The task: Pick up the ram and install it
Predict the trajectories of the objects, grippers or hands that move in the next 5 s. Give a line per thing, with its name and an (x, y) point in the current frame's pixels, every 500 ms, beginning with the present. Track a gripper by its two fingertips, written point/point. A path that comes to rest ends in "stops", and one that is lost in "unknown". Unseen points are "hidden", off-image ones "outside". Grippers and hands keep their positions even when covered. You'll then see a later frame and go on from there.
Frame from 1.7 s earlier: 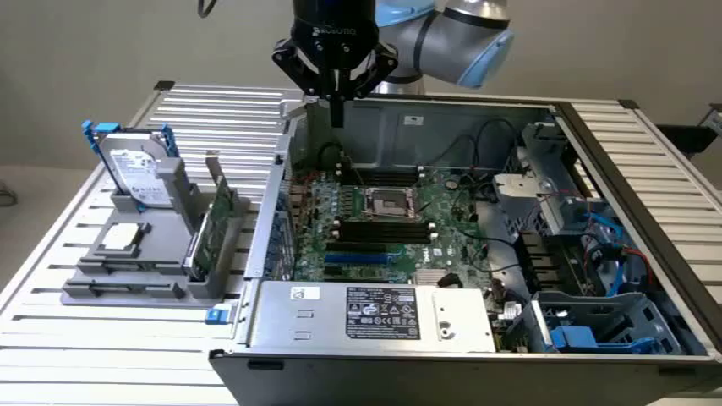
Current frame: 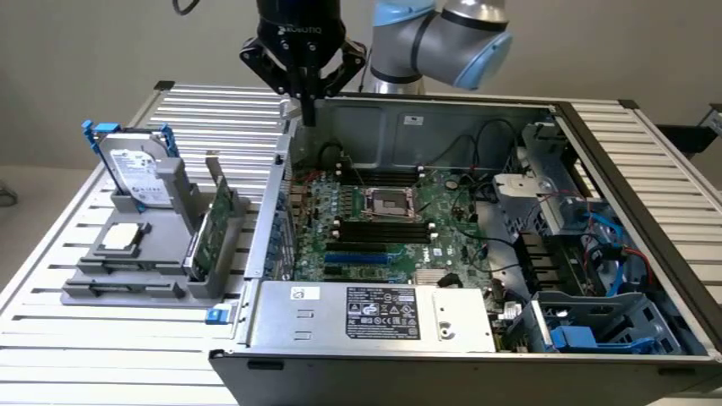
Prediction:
gripper: (310, 120)/(309, 120) (291, 119)/(291, 119) (272, 120)/(271, 120) (252, 121)/(252, 121) (233, 125)/(232, 125) (213, 129)/(213, 129) (194, 133)/(194, 133) (175, 138)/(174, 138) (157, 145)/(156, 145) (144, 153)/(143, 153) (132, 161)/(131, 161)

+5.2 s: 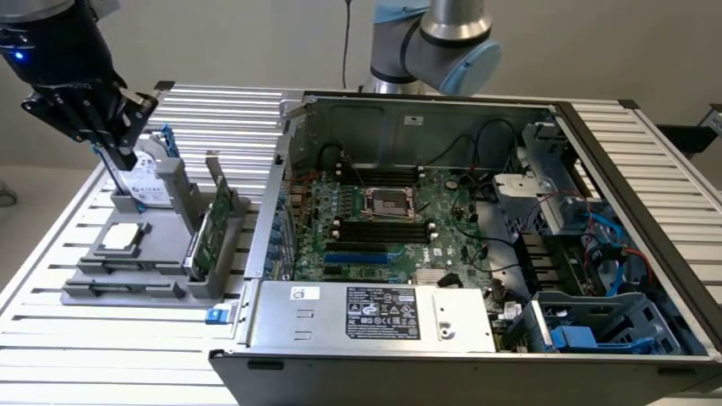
gripper: (127, 164)/(127, 164) (119, 173)/(119, 173) (113, 184)/(113, 184) (110, 194)/(110, 194) (109, 200)/(109, 200) (104, 203)/(104, 203) stops

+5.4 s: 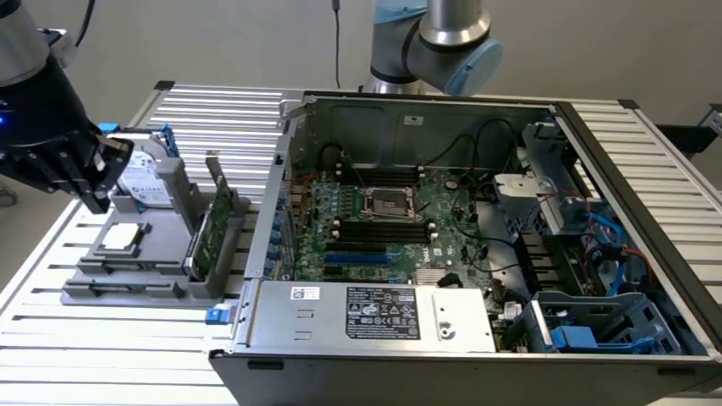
gripper: (101, 207)/(101, 207) (101, 209)/(101, 209) (102, 212)/(101, 212) (103, 215)/(102, 215) (103, 218)/(103, 218) (104, 221)/(104, 221) (105, 223)/(104, 224) stops

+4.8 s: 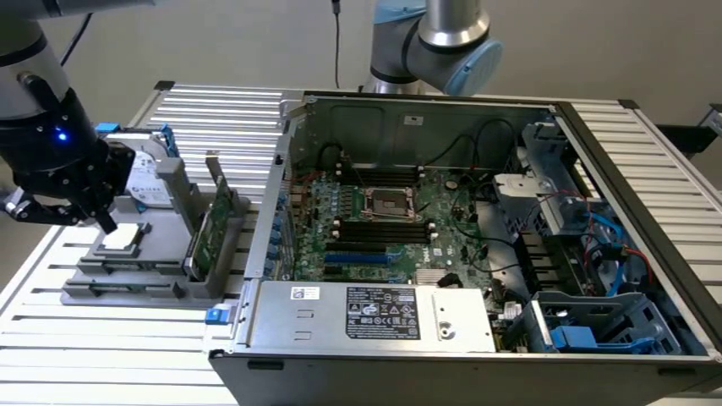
gripper: (106, 228)/(105, 228) (109, 228)/(108, 229) (112, 229)/(111, 229) (112, 229)/(112, 230) (112, 230)/(112, 231) (112, 232)/(111, 232) (110, 233)/(109, 233) (108, 231)/(104, 238) (109, 231)/(100, 244) (108, 237)/(99, 251) (108, 247)/(99, 261)

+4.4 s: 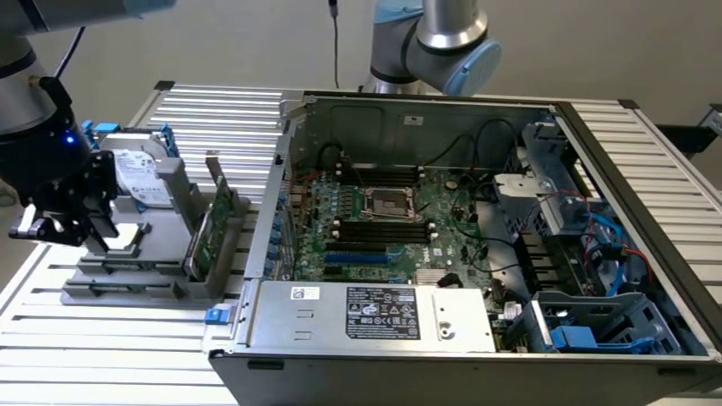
gripper: (108, 235)/(99, 249) (108, 245)/(98, 259) (109, 253)/(100, 267) (111, 260)/(102, 274) (113, 265)/(105, 279) (116, 269)/(109, 283) (119, 273)/(112, 287) (121, 277)/(115, 291) (124, 281)/(118, 295) stops

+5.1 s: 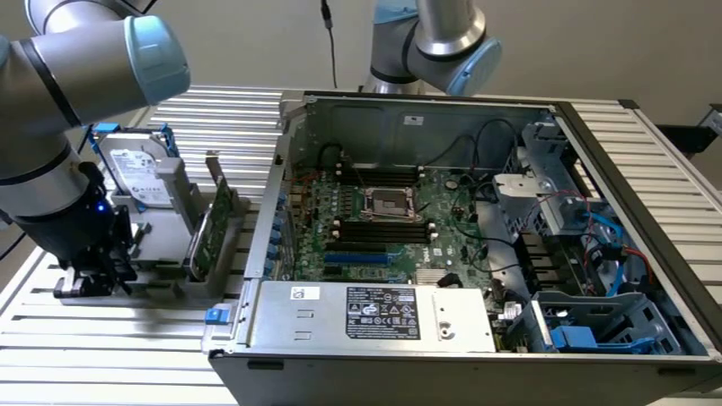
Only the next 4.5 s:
gripper: (126, 281)/(121, 295) (125, 281)/(120, 295) (125, 282)/(119, 296) (124, 286)/(121, 292) (123, 288)/(122, 291) (124, 288)/(122, 292) (124, 289)/(123, 292) (124, 288)/(123, 291) (120, 282)/(119, 285) (113, 273)/(112, 276)

